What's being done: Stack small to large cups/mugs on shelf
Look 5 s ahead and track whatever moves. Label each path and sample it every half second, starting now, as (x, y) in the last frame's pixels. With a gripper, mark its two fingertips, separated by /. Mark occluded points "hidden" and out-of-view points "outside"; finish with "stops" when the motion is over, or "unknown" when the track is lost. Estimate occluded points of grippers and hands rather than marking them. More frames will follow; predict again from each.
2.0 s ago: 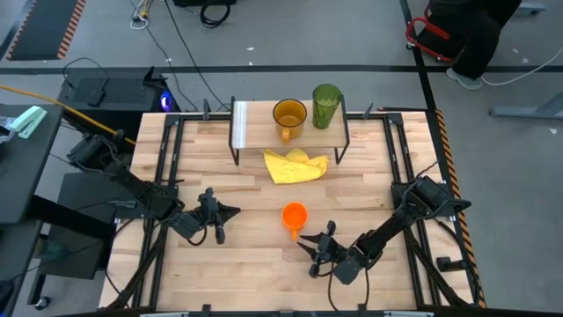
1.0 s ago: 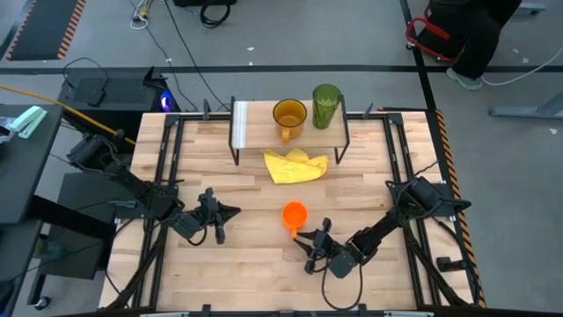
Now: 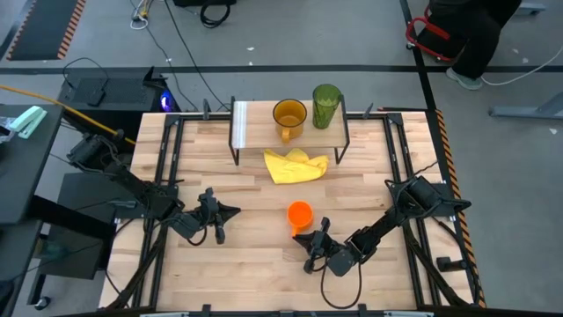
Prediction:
small orange mug: (300, 217) (297, 219) (290, 214) (273, 180) (259, 151) (261, 143) (263, 135) (263, 129) (257, 131) (251, 133) (249, 133)
robot's right gripper: (293, 236)/(294, 236) (292, 241)/(292, 241) (287, 241)/(287, 241) (262, 214)/(262, 214) (254, 171)/(254, 171) (252, 159)/(252, 159) (258, 158)/(258, 157) (258, 148)/(258, 148) (244, 155)/(244, 155) (242, 154)/(243, 154) (244, 148)/(244, 148)

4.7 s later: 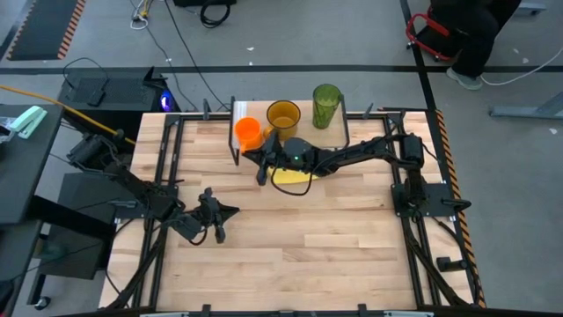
robot's left gripper: (239, 209)/(240, 209) (239, 209)/(240, 210) (239, 209)/(240, 210) (239, 209)/(239, 210) (239, 209)/(239, 209) (241, 194)/(241, 195) (247, 163)/(248, 163) (247, 149)/(247, 149) stops
robot's right gripper: (243, 152)/(243, 152) (244, 148)/(244, 147) (243, 150)/(245, 146) (243, 152)/(245, 147) (255, 151)/(257, 146) (269, 147)/(269, 147) (280, 138)/(280, 138) (282, 128)/(282, 128) stops

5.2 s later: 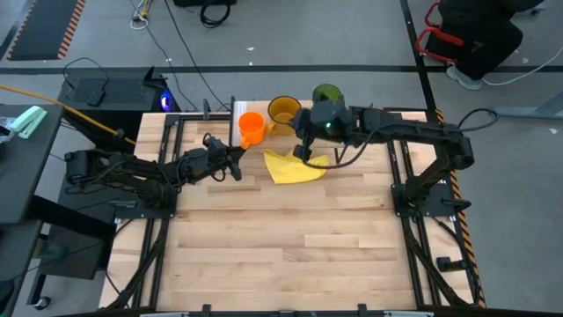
robot's right gripper: (288, 126)/(289, 122) (294, 114)/(296, 109) (288, 120)/(289, 115) (285, 128)/(286, 123) (285, 124)/(286, 120) (285, 126)/(286, 121) (290, 127)/(290, 125) (291, 127)/(291, 126) (296, 125)/(296, 124) (295, 127)/(295, 126) (296, 131)/(296, 130)

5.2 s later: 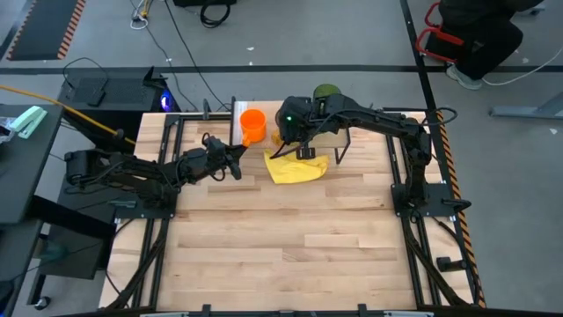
robot's left gripper: (246, 145)/(247, 146) (246, 144)/(248, 147) (245, 144)/(248, 147) (246, 147)/(250, 151) (246, 147)/(250, 152) (249, 154)/(253, 159) stops
robot's right gripper: (294, 134)/(294, 132) (293, 133)/(293, 129) (295, 132)/(296, 127) (296, 132)/(297, 126) (298, 130)/(299, 124) (316, 145)/(317, 145) (315, 157)/(315, 156) (296, 148)/(296, 147) (277, 149)/(278, 147) (279, 142)/(280, 140) (280, 139)/(280, 139)

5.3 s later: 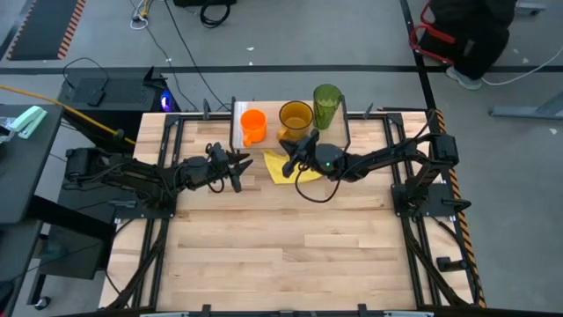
robot's right gripper: (280, 141)/(280, 140) (281, 151)/(282, 151) (286, 156)/(289, 153) (284, 145)/(288, 141) (281, 143)/(285, 139) (281, 141)/(285, 136) (294, 158)/(297, 154) (316, 135)/(316, 135) (309, 131)/(309, 131) (308, 124)/(308, 124) (306, 127)/(306, 127)

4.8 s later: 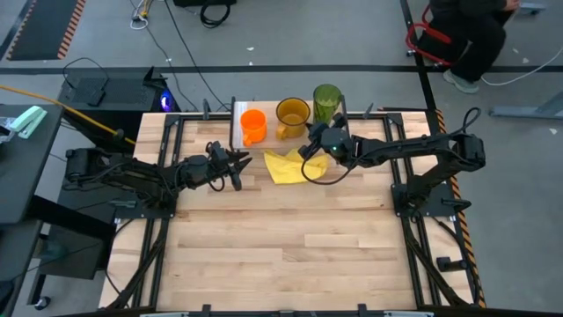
robot's left gripper: (249, 153)/(252, 158) (244, 146)/(247, 150) (243, 145)/(247, 149) (238, 142)/(242, 145) (239, 141)/(242, 144) (241, 141)/(244, 143) (244, 141)/(247, 144) (240, 139)/(243, 142) stops
robot's right gripper: (307, 124)/(307, 124) (303, 139)/(303, 139) (305, 143)/(305, 143) (306, 145)/(306, 145) (306, 146)/(306, 146) (305, 146)/(305, 146) (305, 148)/(305, 148) (293, 141)/(293, 141) (274, 129)/(274, 129) (271, 125)/(271, 125) (271, 130)/(271, 130)

